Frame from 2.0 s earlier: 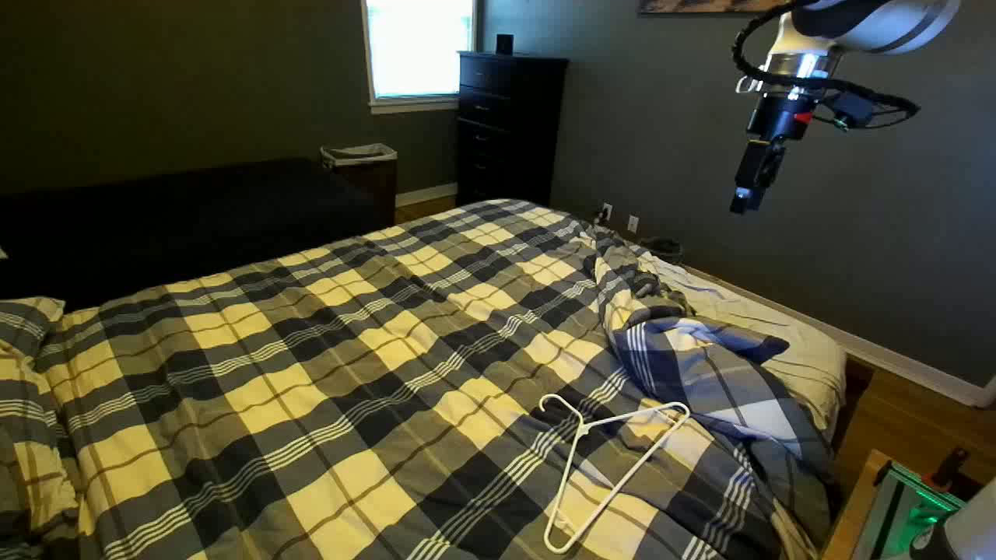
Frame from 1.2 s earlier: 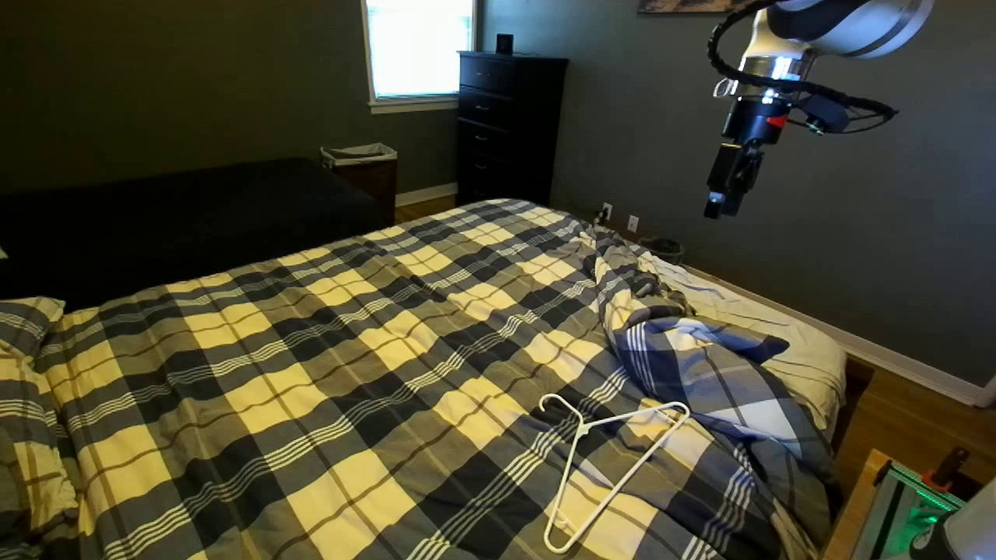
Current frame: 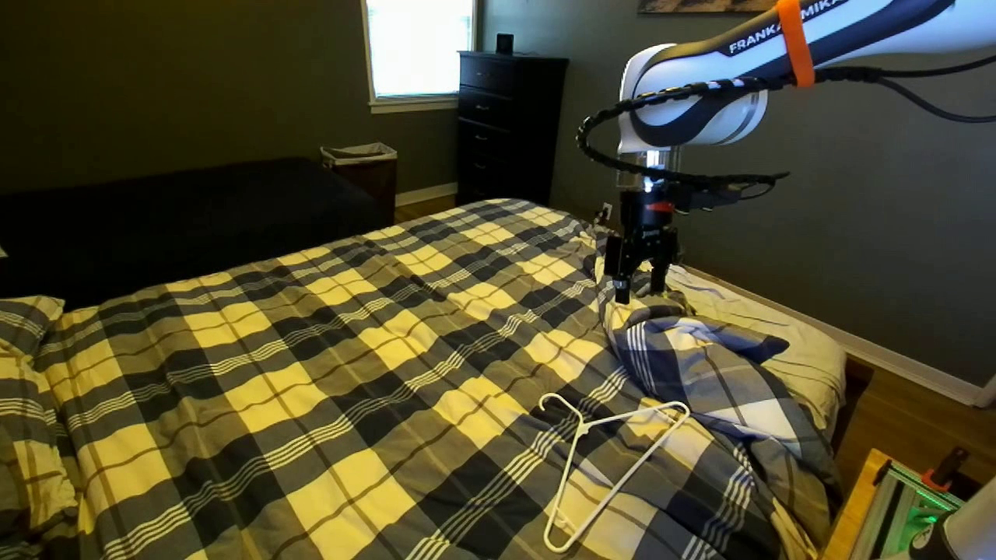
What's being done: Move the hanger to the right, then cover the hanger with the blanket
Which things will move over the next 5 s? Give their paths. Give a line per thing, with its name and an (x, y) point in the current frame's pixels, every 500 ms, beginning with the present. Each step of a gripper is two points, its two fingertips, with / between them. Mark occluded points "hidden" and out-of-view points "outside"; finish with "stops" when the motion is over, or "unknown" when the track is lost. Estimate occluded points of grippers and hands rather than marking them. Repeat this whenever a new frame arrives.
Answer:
gripper: (657, 292)/(625, 304) (651, 309)/(614, 324) (620, 370)/(575, 392) (586, 377)/(547, 398) (564, 394)/(527, 411) (573, 421)/(536, 434) (583, 435)/(543, 444) (588, 443)/(552, 449) (595, 444)/(556, 449) (590, 446)/(566, 449) (581, 447)/(576, 448)

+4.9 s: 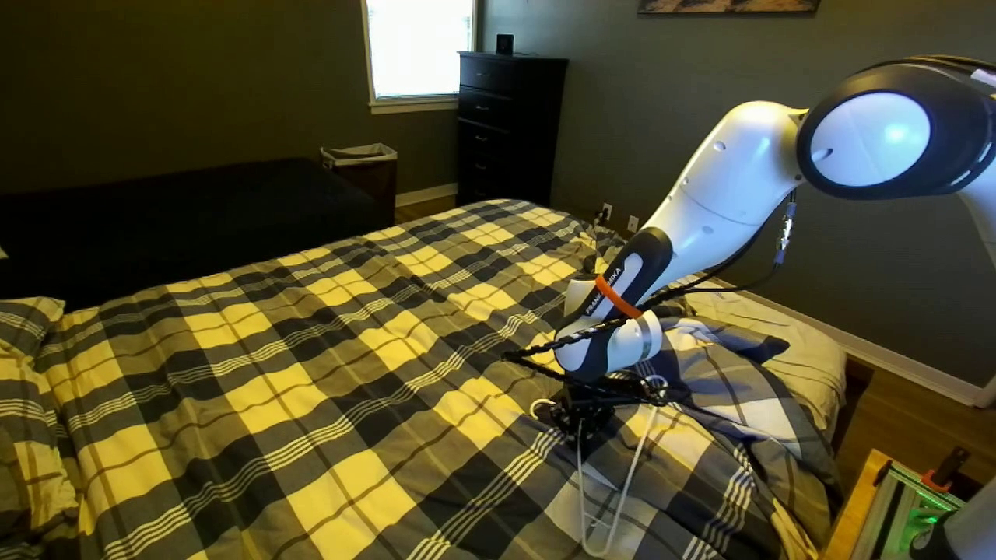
white plastic hanger: (605, 453) (600, 438) (595, 410) (590, 380) (615, 369) (619, 363) (661, 346) (705, 328) (742, 313) stops
gripper: (582, 448)/(576, 448) (579, 439)/(575, 440) (579, 410)/(575, 410) (572, 383)/(569, 384) (601, 375)/(597, 376) (604, 370)/(600, 371) (638, 352)/(634, 353) (686, 335)/(683, 336) (719, 324)/(715, 325) (716, 324)/(713, 325) (729, 320)/(727, 322)

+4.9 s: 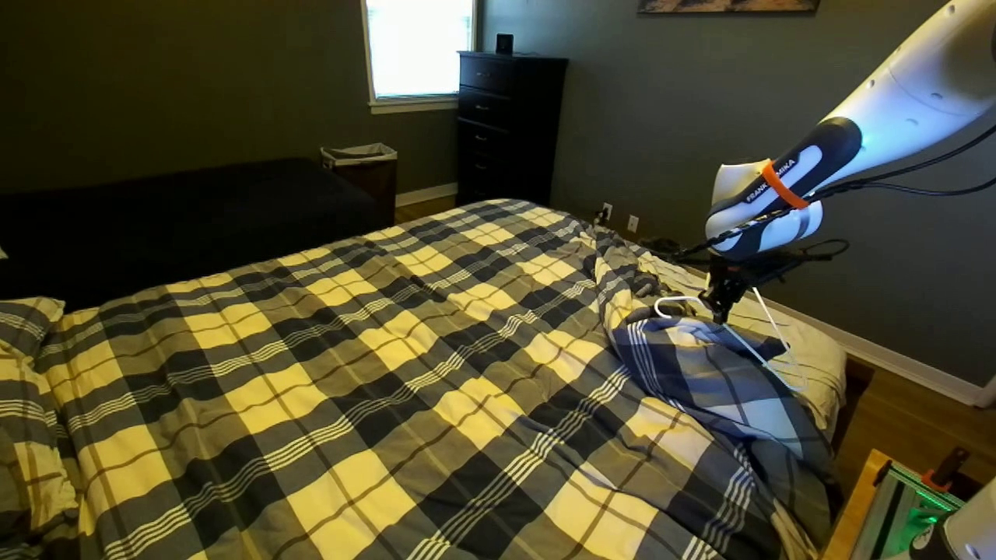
white plastic hanger: (735, 313) (758, 314) (767, 309) (776, 303) (783, 298) (782, 298) (775, 305) (767, 328) (763, 344) stops
gripper: (722, 321)/(719, 323) (749, 319)/(747, 320) (773, 316)/(771, 317) (775, 314)/(773, 316) (775, 307)/(773, 309) (775, 310)/(773, 311) (770, 317)/(769, 318) (767, 317)/(760, 321) (764, 308)/(748, 318) (758, 332)/(742, 331) (753, 343)/(744, 340)

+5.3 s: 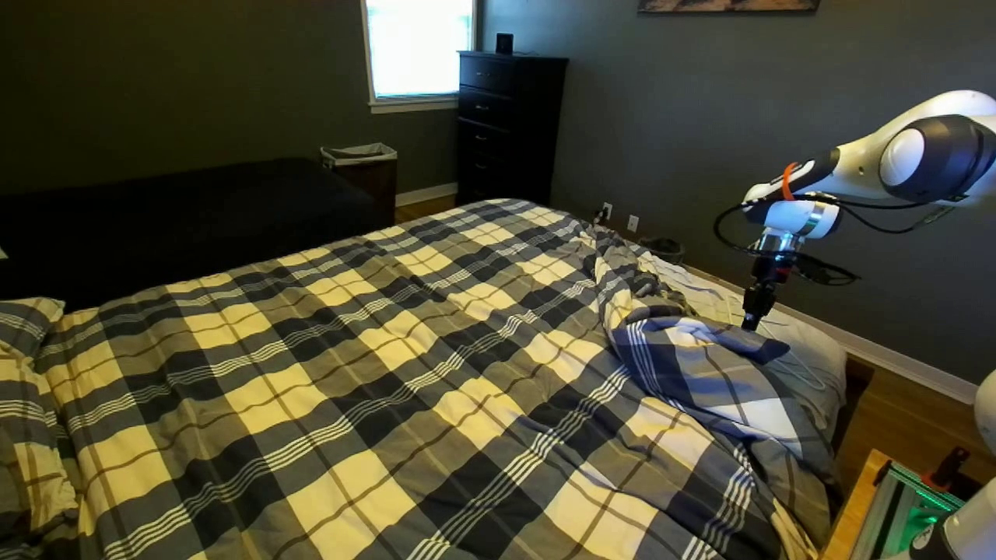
gripper: (754, 332)/(749, 331) (757, 310)/(756, 310) (738, 328)/(734, 329) (738, 333)/(729, 339) (737, 349)/(733, 352) (740, 342)/(740, 342) (752, 319)/(752, 319) (774, 296)/(773, 296) (796, 296)/(794, 296) (823, 307)/(821, 307) (855, 314)/(853, 314)

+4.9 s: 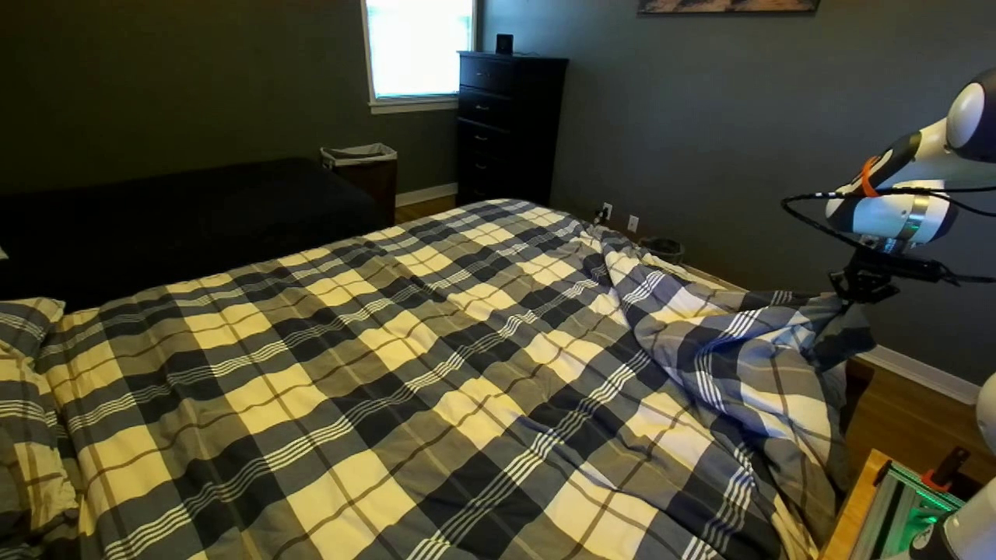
gripper: (851, 313)/(849, 313) (857, 312)/(847, 310) (828, 290)/(799, 288) (794, 301)/(767, 304) (776, 308)/(761, 319) (760, 314)/(758, 329) (743, 329)/(749, 341) (774, 329)/(774, 331) (799, 323)/(799, 324) (829, 319)/(829, 319) (859, 319)/(859, 319)

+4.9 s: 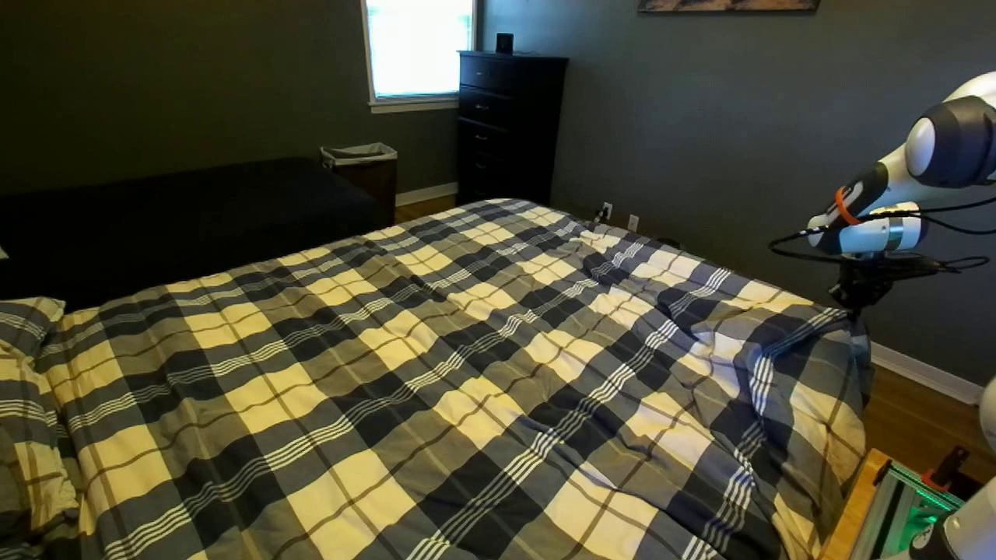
gripper: (856, 319)/(856, 319) (868, 315)/(867, 315) (867, 312)/(862, 312) (867, 304)/(842, 306) (856, 319)/(818, 323) (917, 343)/(872, 344) (886, 344)/(845, 341) (863, 351)/(843, 350) (884, 347)/(884, 347) (903, 329)/(902, 329) (920, 310)/(919, 311)

